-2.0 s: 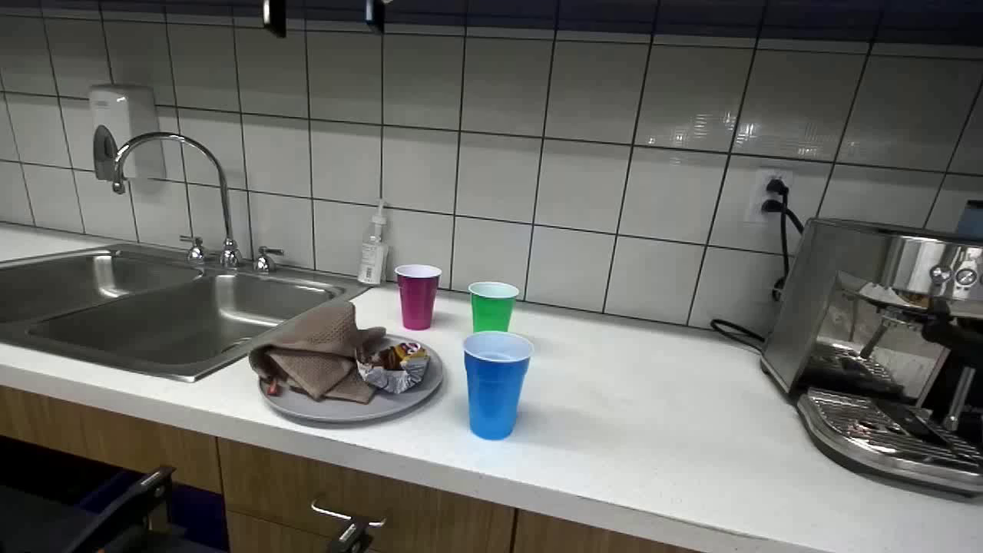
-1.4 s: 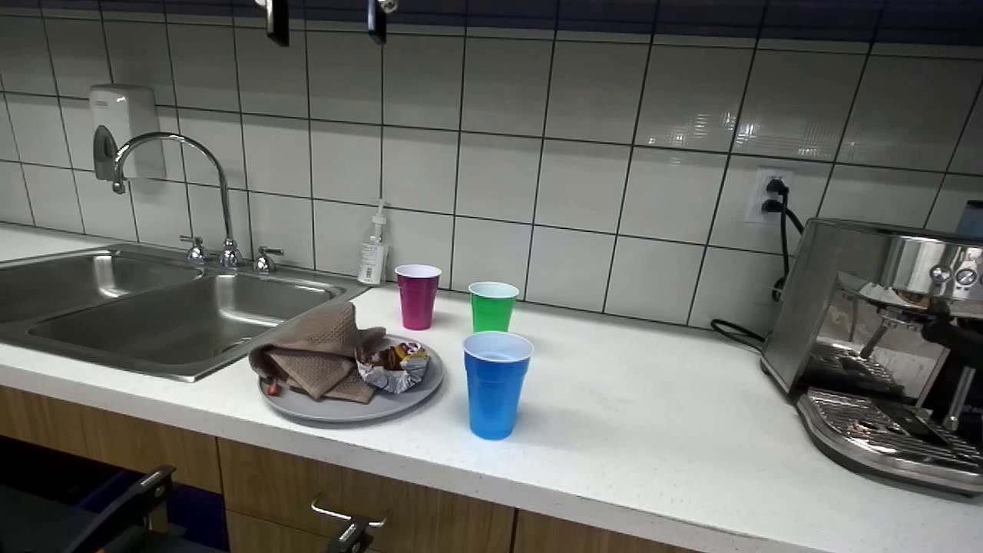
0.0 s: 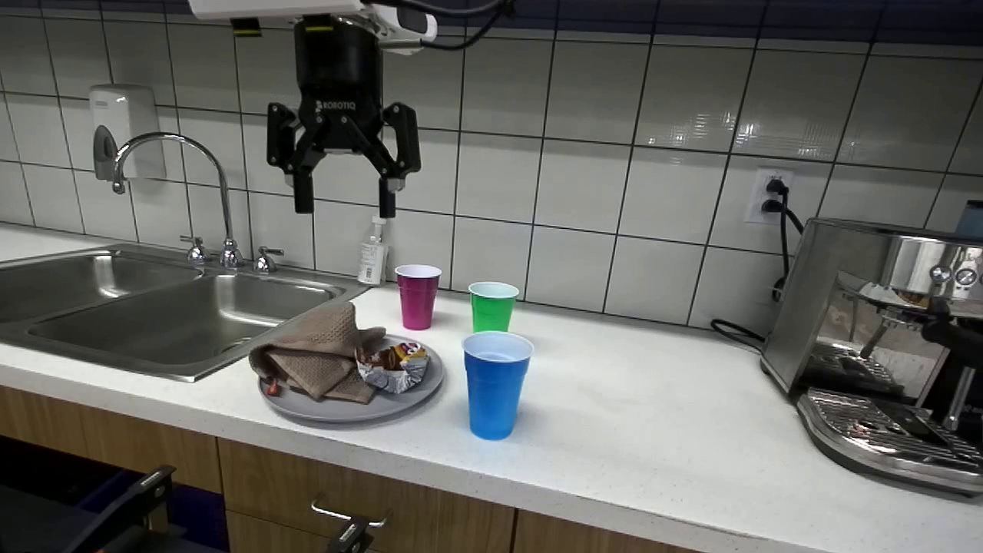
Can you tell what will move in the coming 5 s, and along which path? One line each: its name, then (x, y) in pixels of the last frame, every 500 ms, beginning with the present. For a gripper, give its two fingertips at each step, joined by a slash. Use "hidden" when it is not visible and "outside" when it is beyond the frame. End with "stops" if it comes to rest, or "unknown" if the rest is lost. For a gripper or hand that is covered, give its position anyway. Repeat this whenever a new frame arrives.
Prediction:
gripper: (388, 217)/(309, 214) (396, 257)/(327, 252) (401, 291)/(340, 285) (410, 310)/(355, 305) (412, 320)/(363, 315) (408, 330)/(363, 325) (408, 343)/(364, 338) (406, 347)/(362, 342) (405, 353)/(371, 349) (394, 357)/(386, 356) (391, 355)/(390, 355)

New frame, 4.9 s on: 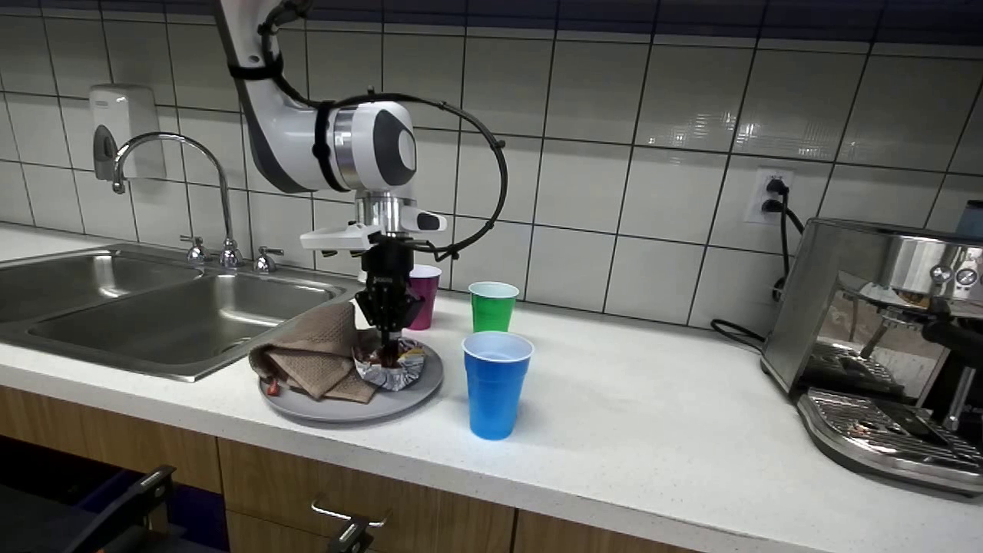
crumpled foil snack wrapper: (390, 364) (398, 338) (406, 311) (419, 289) (453, 283) (492, 280) (541, 283) (579, 292) (598, 314) (617, 337) (625, 354)
gripper: (390, 355)/(390, 355) (394, 337)/(393, 337) (400, 300)/(399, 299) (419, 279)/(419, 279) (452, 276)/(452, 276) (492, 266)/(492, 265) (541, 265)/(541, 265) (588, 282)/(587, 282) (619, 309)/(618, 309) (626, 330)/(626, 330) (627, 346)/(627, 346)

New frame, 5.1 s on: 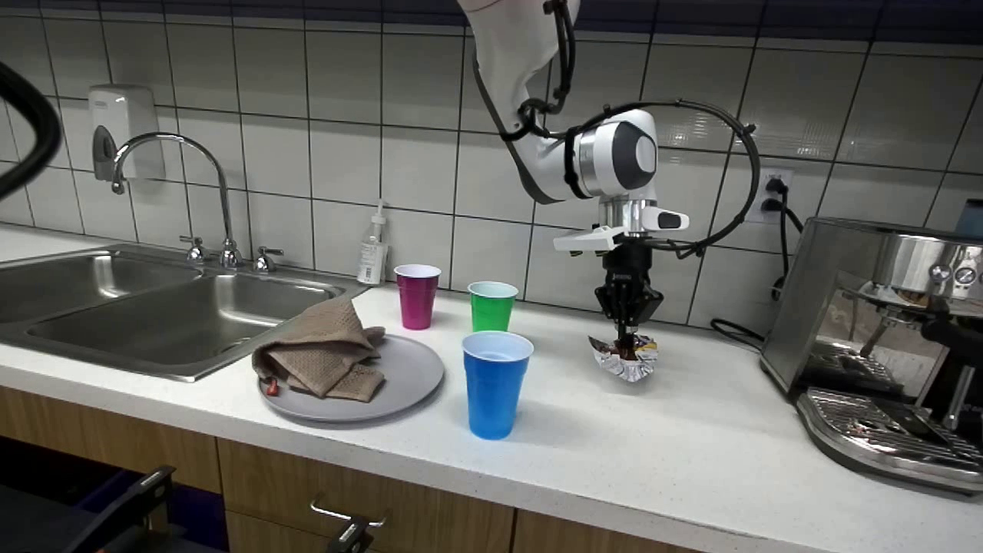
gripper: (627, 350)/(627, 350) (629, 362)/(629, 362) (641, 362)/(622, 357) (651, 322)/(610, 313) (629, 302)/(586, 293) (574, 298)/(528, 290) (491, 299)/(442, 291) (423, 293)/(371, 286) (371, 294)/(317, 287) (342, 303)/(285, 295) (343, 310)/(288, 303)

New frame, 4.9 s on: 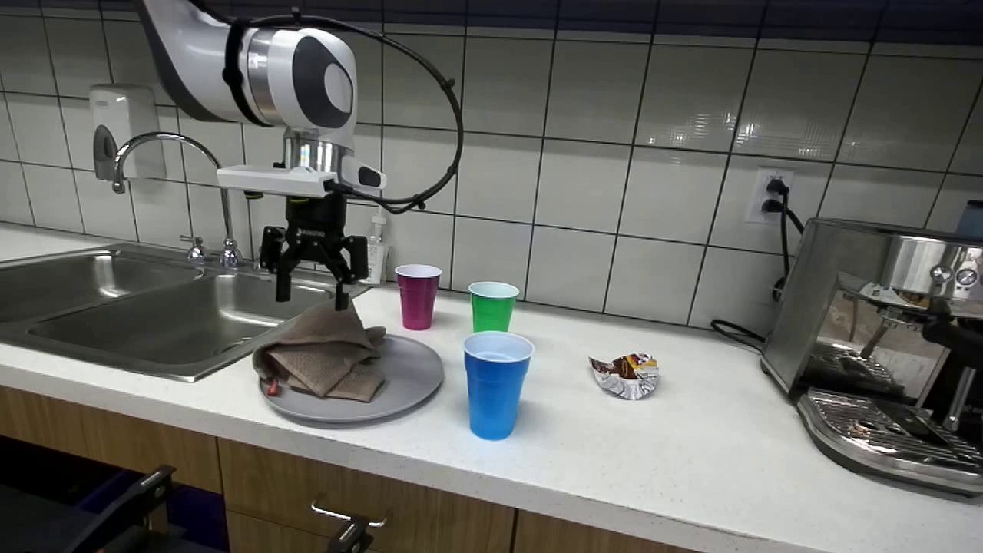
brown dish towel: (321, 352) (321, 352) (321, 352) (322, 354) (322, 356) (323, 359) (325, 358) (327, 354) (329, 349) (333, 332) (338, 304)
gripper: (341, 309)/(285, 301) (349, 316)/(296, 308) (353, 326)/(302, 318) (361, 333)/(311, 325) (363, 337)/(315, 329) (352, 345)/(331, 342) (346, 347)/(343, 346) (348, 342)/(345, 342) (347, 323)/(344, 322) (345, 289)/(342, 289) (350, 258)/(347, 257)

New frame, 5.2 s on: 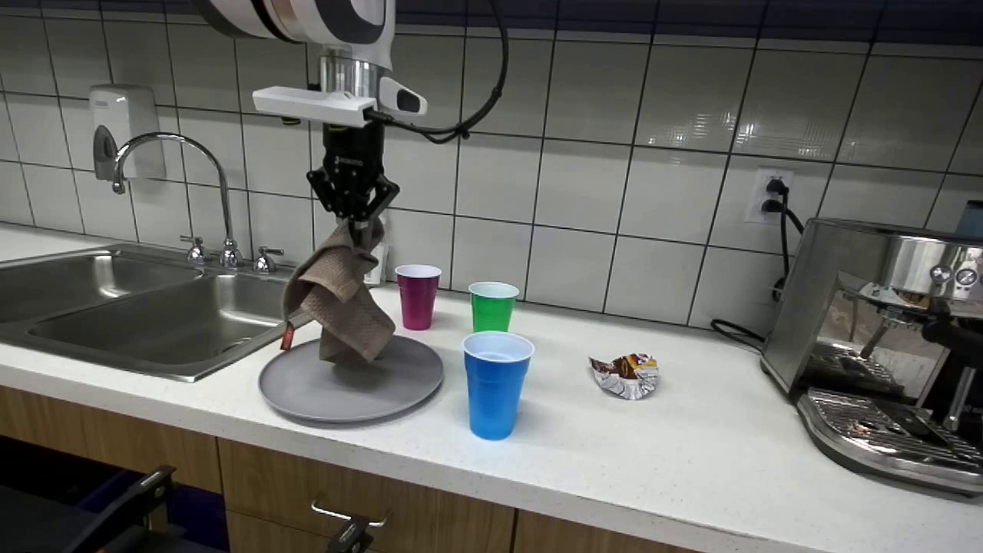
brown dish towel: (339, 292) (352, 265) (364, 238) (379, 217) (404, 206) (429, 204) (454, 210) (478, 217) (522, 223) (581, 230) (641, 237)
gripper: (354, 246)/(351, 245) (368, 212)/(364, 212) (378, 180)/(375, 179) (391, 157)/(388, 156) (418, 146)/(414, 145) (443, 141)/(440, 141) (464, 147)/(460, 146) (494, 150)/(490, 149) (528, 160)/(524, 160) (595, 158)/(590, 157) (666, 164)/(661, 163)

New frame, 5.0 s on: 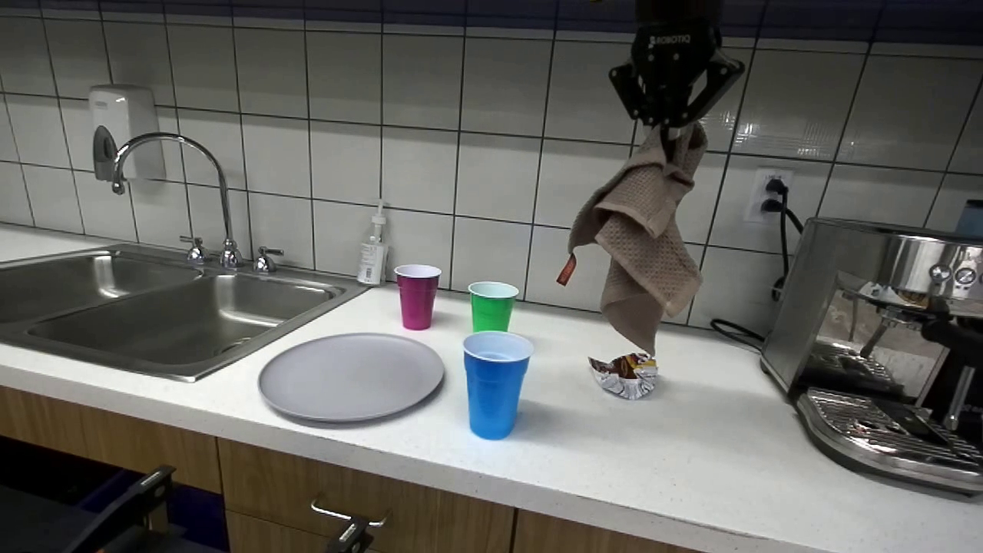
brown dish towel: (641, 237) (681, 269) (711, 320) (715, 349) (718, 378) (722, 406) (716, 420) (711, 433) (710, 443) (723, 447) (726, 450)
gripper: (666, 164)/(661, 163) (703, 199)/(699, 199) (735, 251)/(730, 251) (753, 290)/(748, 290) (755, 327)/(751, 326) (753, 364)/(749, 363) (739, 397)/(734, 396) (725, 418)/(720, 416) (744, 430)/(713, 416) (772, 406)/(706, 381) (770, 378)/(701, 352)

